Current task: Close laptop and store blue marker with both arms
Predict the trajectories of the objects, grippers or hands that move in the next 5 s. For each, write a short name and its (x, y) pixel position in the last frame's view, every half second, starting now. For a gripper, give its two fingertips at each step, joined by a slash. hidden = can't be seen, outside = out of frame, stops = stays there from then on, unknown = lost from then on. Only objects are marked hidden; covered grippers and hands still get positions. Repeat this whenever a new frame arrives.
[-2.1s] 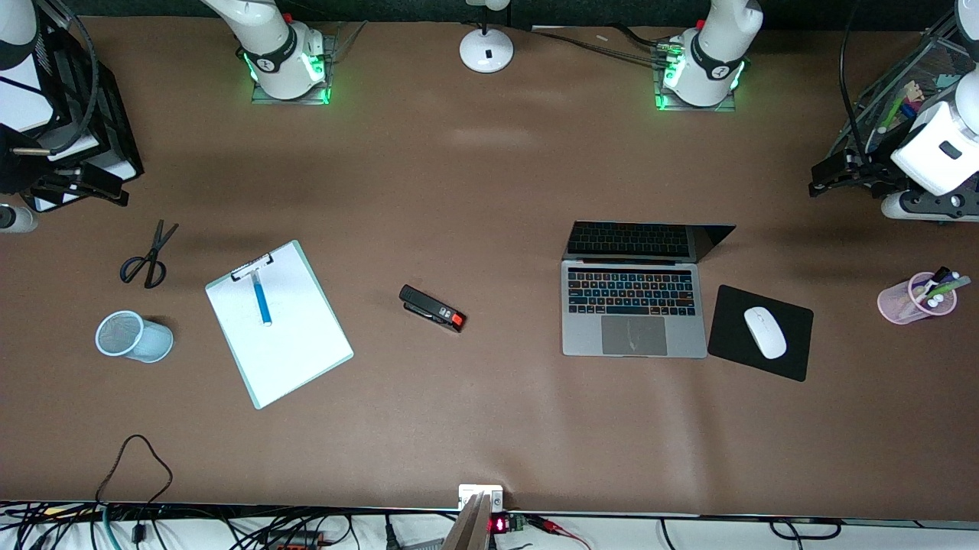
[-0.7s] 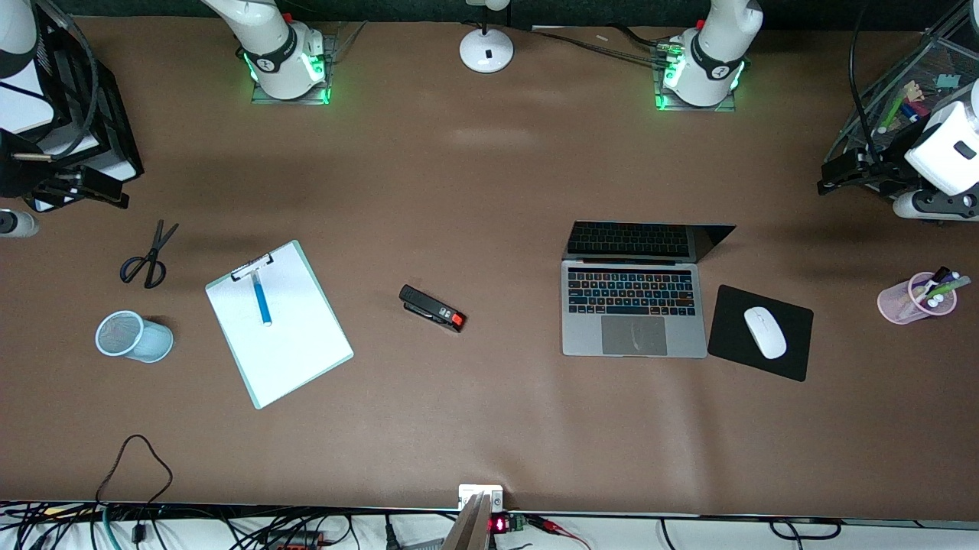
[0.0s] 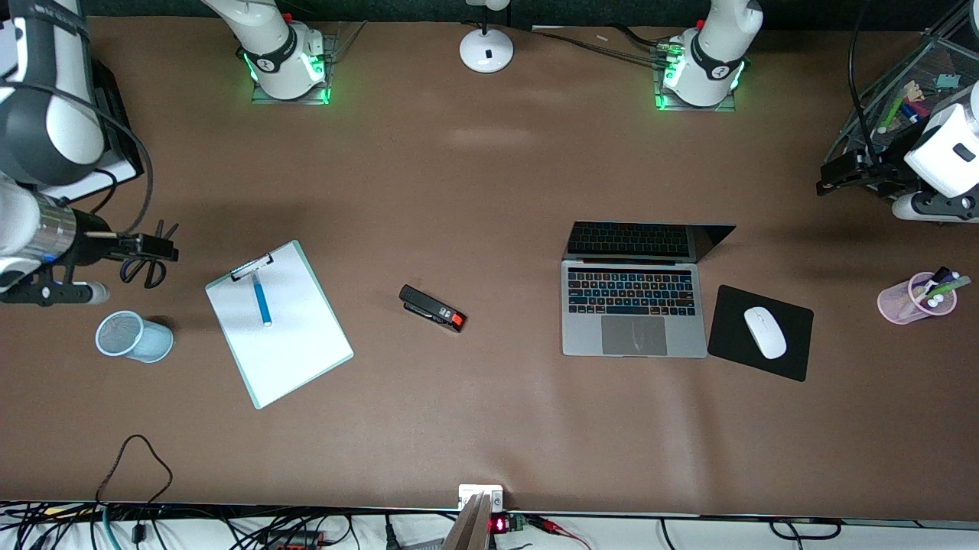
silver laptop: (636, 289) (636, 289) (636, 289) (636, 289) (636, 289) (636, 289) (636, 289) (636, 289) (635, 295) (634, 303) (633, 309)
robot's left gripper: (819, 191)/(876, 193) (819, 192)/(874, 194) (831, 199)/(843, 200) (799, 174)/(806, 175) (734, 176)/(736, 176) (674, 194)/(675, 194) (648, 194)/(648, 194) (647, 212)/(648, 212) (659, 234)/(659, 234) (658, 269)/(658, 269) (650, 300)/(651, 300)
robot's right gripper: (123, 255)/(172, 255) (152, 280)/(199, 278) (190, 306)/(235, 298) (215, 322)/(258, 311) (229, 323)/(269, 310) (239, 318)/(272, 306) (241, 319)/(273, 308) (244, 323)/(274, 312) (248, 322)/(274, 313) stops

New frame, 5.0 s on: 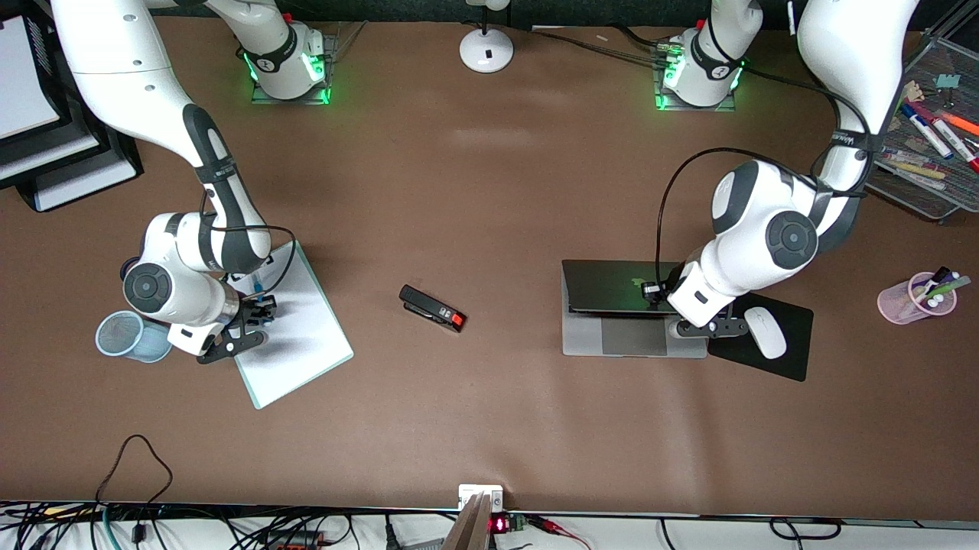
blue marker: (260, 296) (260, 296) (259, 299) (249, 308) (224, 322) (172, 336) (112, 337) (67, 316) (49, 298) (68, 306) (89, 309)
robot's left gripper: (650, 301)/(650, 301) (644, 315)/(645, 315) (647, 319)/(647, 319) (643, 321)/(643, 321) (641, 324)/(641, 324) (640, 324)/(641, 324) (640, 324)/(641, 324) (645, 317)/(646, 317) (661, 280)/(674, 281) (676, 233)/(725, 235) (718, 175)/(776, 180)
robot's right gripper: (255, 322)/(269, 317) (256, 321)/(269, 316) (258, 322)/(266, 319) (253, 332)/(261, 330) (223, 349)/(231, 346) (181, 366)/(191, 361) (112, 345)/(124, 338) (73, 324)/(84, 316) (46, 305)/(55, 296) (73, 319)/(80, 309) (90, 308)/(95, 299)

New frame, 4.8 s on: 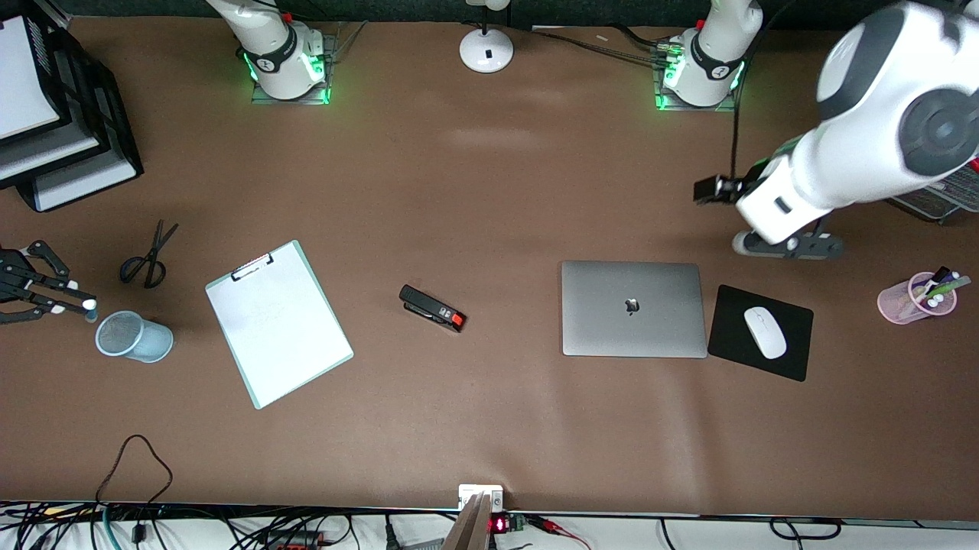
blue marker: (87, 309) (91, 309) (95, 316) (105, 321) (117, 321) (120, 321) (122, 326) (132, 328) (138, 340) stops
robot's left gripper: (699, 200)/(753, 203) (771, 152)/(833, 164) (798, 170)/(858, 183) (803, 175)/(862, 186) stops
robot's right gripper: (90, 312)/(96, 302) (90, 308)/(95, 299) (100, 317)/(104, 309) (104, 318)/(108, 310) (114, 316)/(118, 308) (118, 316)/(122, 308) (117, 322)/(121, 314) (133, 324)/(136, 316) (117, 337)/(131, 305) (87, 336)/(107, 290) (66, 321)/(88, 270)

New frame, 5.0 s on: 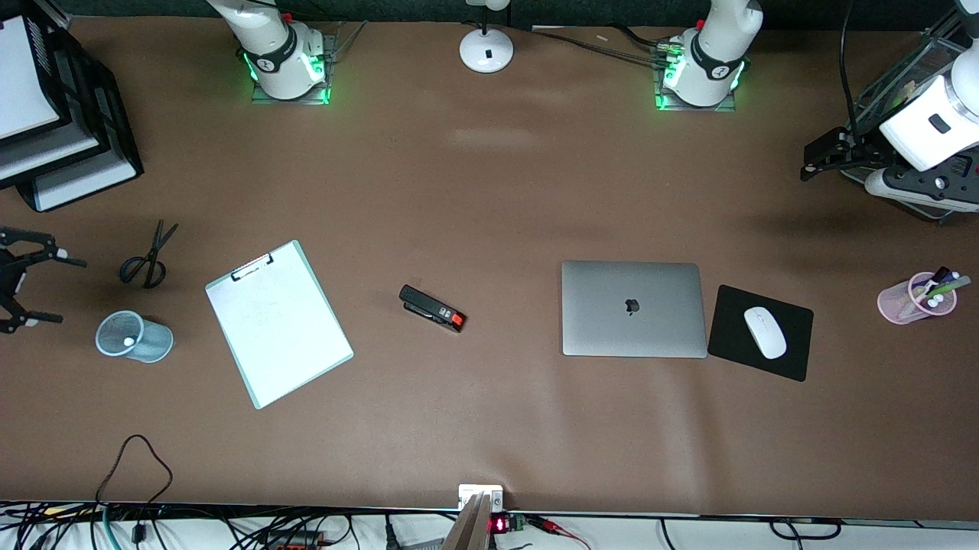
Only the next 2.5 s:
robot's right gripper: (66, 319)/(88, 268) (71, 294)/(100, 251) (78, 271)/(125, 246) (96, 232)/(148, 228) (32, 200)/(92, 203) (36, 194)/(94, 198)

